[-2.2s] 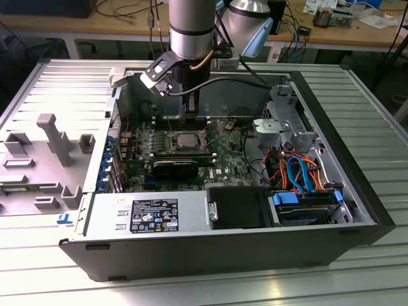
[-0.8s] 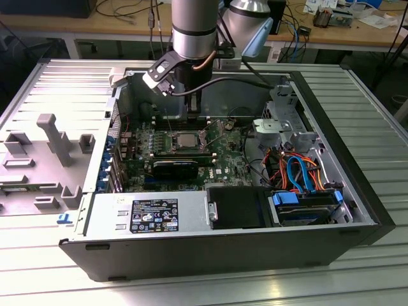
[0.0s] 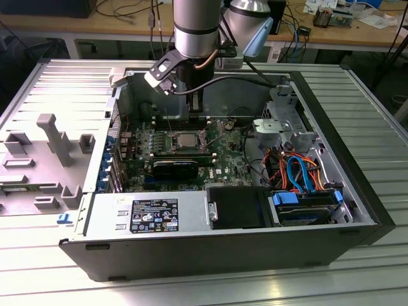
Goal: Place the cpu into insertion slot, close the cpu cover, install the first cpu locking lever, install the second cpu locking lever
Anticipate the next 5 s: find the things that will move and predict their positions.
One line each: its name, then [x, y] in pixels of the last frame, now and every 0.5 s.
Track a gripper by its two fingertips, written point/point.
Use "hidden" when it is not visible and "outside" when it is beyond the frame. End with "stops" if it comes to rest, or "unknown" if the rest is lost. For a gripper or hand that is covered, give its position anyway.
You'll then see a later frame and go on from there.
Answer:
gripper: [193, 122]/[193, 122] [193, 121]/[193, 121] [195, 121]/[195, 121] [197, 121]/[197, 121] [199, 121]/[199, 121] [204, 121]/[203, 121] [209, 121]/[209, 121] [215, 121]/[215, 121] [219, 122]/[219, 122] [224, 122]/[224, 122] [227, 123]/[227, 123]

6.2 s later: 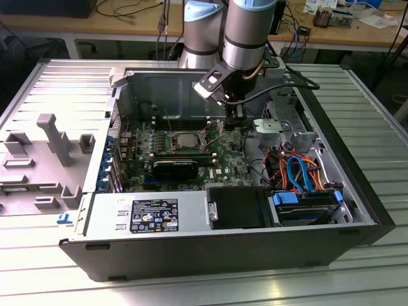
gripper: [229, 128]/[229, 127] [229, 128]/[228, 128] [229, 128]/[228, 128] [228, 128]/[228, 128] [225, 128]/[225, 128] [223, 128]/[223, 128] [222, 128]/[222, 128] [220, 128]/[220, 128] [218, 128]/[218, 128] stops

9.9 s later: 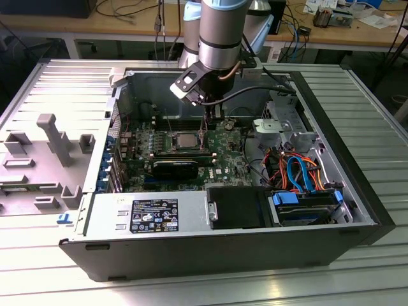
metal CPU socket cover: [203, 131] [203, 131] [202, 131] [202, 131] [198, 134] [193, 137] [189, 139] stops
gripper: [210, 128]/[210, 128] [210, 128]/[210, 128] [209, 128]/[209, 128] [209, 128]/[209, 128] [209, 128]/[209, 128] [207, 129]/[207, 128] [206, 129]/[206, 128] [204, 129]/[204, 129] [200, 129]/[200, 129] stops

